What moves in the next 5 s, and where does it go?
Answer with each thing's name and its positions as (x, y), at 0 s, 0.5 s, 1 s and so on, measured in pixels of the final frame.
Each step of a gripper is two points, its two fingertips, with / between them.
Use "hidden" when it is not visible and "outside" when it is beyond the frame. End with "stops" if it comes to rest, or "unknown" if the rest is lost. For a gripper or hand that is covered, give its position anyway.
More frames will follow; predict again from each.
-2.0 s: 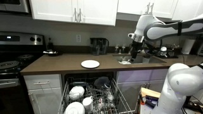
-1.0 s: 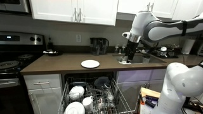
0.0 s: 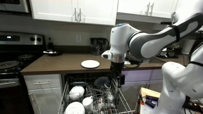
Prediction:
gripper: (114, 77)/(119, 86) (104, 85)/(110, 96) (104, 86)/(109, 96) (99, 91)/(103, 103) (93, 93)/(96, 105) (92, 89)/(94, 99) (93, 95)/(94, 106) (94, 104)/outside (94, 107)/outside (94, 108)/outside (95, 111)/outside

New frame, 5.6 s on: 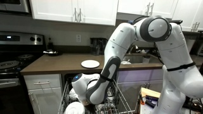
gripper: (95, 111)/outside (98, 109)/outside (100, 109)/outside (101, 112)/outside outside outside outside (103, 113)/(103, 113) (103, 112)/(104, 113) (104, 111)/(104, 112) (104, 110)/(104, 110)

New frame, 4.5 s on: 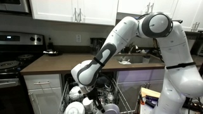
white plate: (108, 113) (107, 112) (107, 111) (106, 110) (105, 109) (104, 108) (103, 106) (102, 105) (102, 105) (102, 105) (100, 103)
gripper: (104, 111)/(104, 112) (104, 110)/(104, 110) (104, 109)/(104, 109) (103, 107)/(104, 107) (103, 106)/(103, 106) (103, 105)/(103, 106) (102, 103)/(102, 103) (101, 101)/(102, 102) (102, 102)/(102, 102) (102, 102)/(102, 102) (100, 100)/(100, 101)

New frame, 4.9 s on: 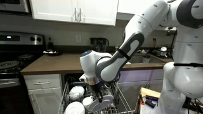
white plate: (101, 103) (98, 100) (97, 97) (94, 95) (91, 93) (88, 90) (86, 89) (82, 88) (79, 84) stops
gripper: (100, 101)/(101, 101) (98, 98)/(98, 99) (97, 95)/(97, 95) (95, 93)/(95, 94) (92, 92)/(92, 93) (90, 90)/(90, 91) (89, 88)/(89, 88) (87, 88)/(87, 89) (85, 85)/(85, 86) (84, 84)/(84, 85) (85, 85)/(85, 86)

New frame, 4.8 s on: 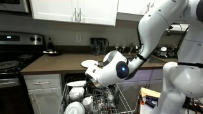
white plate: (78, 84) (79, 83) (77, 79) (72, 75) (70, 71) (69, 70) (69, 70) (69, 71) (67, 70) (66, 69) (68, 68)
gripper: (85, 85)/(85, 86) (85, 85)/(85, 86) (83, 82)/(84, 83) (79, 78)/(79, 79) (76, 74)/(76, 75) (74, 72)/(74, 73) (75, 73)/(75, 74) (75, 75)/(75, 76) (72, 74)/(72, 75) (70, 72)/(70, 73) (71, 71)/(71, 72)

